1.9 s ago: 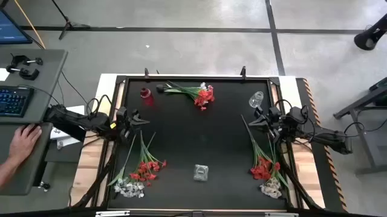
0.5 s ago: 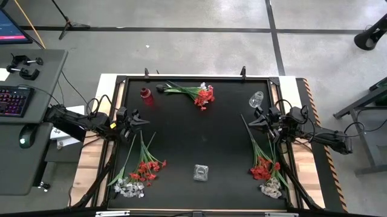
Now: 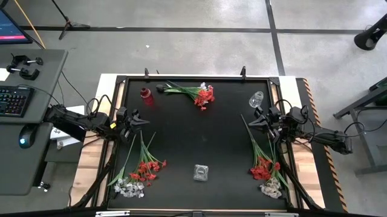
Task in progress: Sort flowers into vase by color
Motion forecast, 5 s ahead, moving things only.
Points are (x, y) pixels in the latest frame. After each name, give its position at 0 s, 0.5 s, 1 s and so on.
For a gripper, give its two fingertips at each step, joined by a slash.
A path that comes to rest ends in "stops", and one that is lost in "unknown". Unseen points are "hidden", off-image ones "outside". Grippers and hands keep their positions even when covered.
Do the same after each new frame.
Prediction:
red flower bunch: (146, 164) (146, 164) (146, 164) (146, 164) (146, 164) (146, 164) (147, 163) (156, 157) (160, 109) (141, 76) (127, 61)
left gripper: (149, 122)/(149, 122) (149, 121)/(149, 120) (156, 116)/(156, 115) (144, 134)/(145, 134) (135, 148)/(142, 147) (139, 153)/(148, 151) (142, 152)/(145, 151) (146, 149)/(148, 149) (151, 111)/(152, 109) (143, 87)/(144, 85) (137, 78)/(138, 76)

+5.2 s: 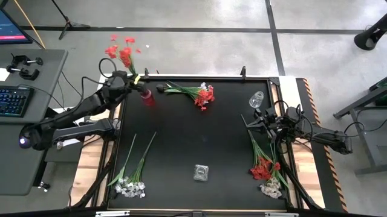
red flower bunch: (127, 61) (123, 63) (122, 61) (127, 62) (129, 63) (134, 64) (139, 68) (144, 72) (148, 75) stops
left gripper: (138, 79)/(139, 77) (134, 80)/(135, 78) (135, 78)/(136, 76) (135, 80)/(137, 78) (137, 80)/(138, 78) (140, 81)/(141, 80) (142, 92)/(143, 87) (145, 103)/(145, 94) (152, 113)/(152, 102) (176, 121)/(179, 110) (187, 115)/(190, 104)

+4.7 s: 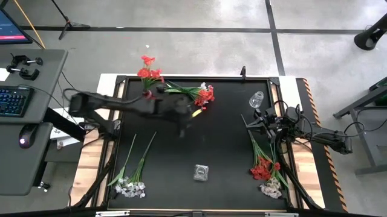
red flower bunch: (196, 95) (196, 95) (196, 95) (196, 95) (197, 93) (204, 77) (210, 63) (207, 60) (169, 62) (140, 65) (138, 71)
white flower bunch: (187, 89) (187, 89) (187, 89) (187, 89) (187, 89) (194, 90) (199, 92) stops
left gripper: (186, 125)/(190, 113) (188, 109)/(191, 98) (189, 93)/(192, 82) (187, 95)/(189, 86) (189, 91)/(189, 89) (195, 78)/(195, 76) (200, 69)/(200, 67) (196, 72)/(196, 70) (166, 77)/(166, 75) (142, 81)/(141, 79) (139, 86)/(138, 84)

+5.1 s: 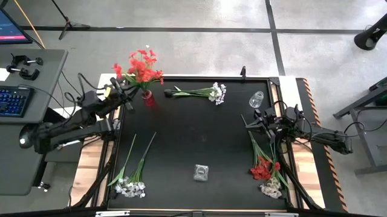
red flower bunch: (138, 71) (138, 77) (143, 71) (145, 69) (146, 68) (147, 71) stops
left gripper: (140, 87)/(138, 85) (137, 89)/(135, 87) (140, 81)/(138, 80) (143, 78)/(141, 76) (143, 78)/(142, 76) (144, 81)/(143, 76) (145, 82)/(142, 75) (141, 81)/(137, 72) (140, 80)/(136, 69) (149, 82)/(147, 70) (174, 94)/(174, 82)

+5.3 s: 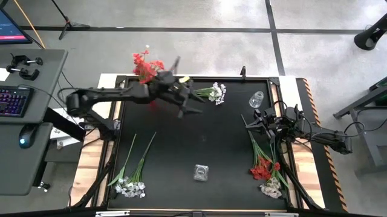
left gripper: (203, 112)/(206, 101) (204, 95)/(204, 85) (180, 80)/(182, 69) (168, 84)/(169, 73) (158, 88)/(159, 76) (158, 90)/(160, 78) (158, 90)/(160, 78) (158, 90)/(160, 78) (158, 90)/(160, 78) (158, 89)/(160, 77) (159, 86)/(159, 75)
right gripper: (246, 127)/(246, 127) (246, 127)/(246, 127) (254, 101)/(254, 99) (250, 107)/(250, 106) (248, 117)/(247, 115) (251, 136)/(250, 134) (259, 141)/(256, 140) (257, 137)/(250, 139) (258, 138)/(249, 142) (260, 143)/(250, 145) (262, 147)/(252, 149)

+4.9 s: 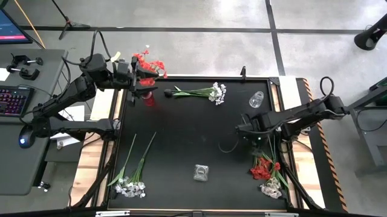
red flower bunch: (260, 159) (260, 159) (260, 159) (251, 158) (242, 157) (222, 131) (194, 93) (179, 91) (160, 87) (140, 83) (136, 89)
left gripper: (158, 87)/(159, 75) (160, 82)/(160, 72) (161, 81)/(161, 72) (160, 80)/(160, 71) (159, 80)/(159, 70) (158, 82)/(158, 73) (158, 85)/(158, 76) (155, 83)/(154, 75) (135, 79)/(133, 68) (115, 74)/(112, 61) (115, 73)/(112, 61)
right gripper: (262, 146)/(252, 148) (262, 149)/(252, 151) (258, 150)/(256, 151) (253, 149)/(251, 149) (248, 148)/(246, 148) (231, 129)/(230, 128) (199, 105)/(199, 103) (176, 107)/(176, 105) (160, 101)/(160, 99) (143, 94)/(143, 92) (142, 95)/(142, 93)

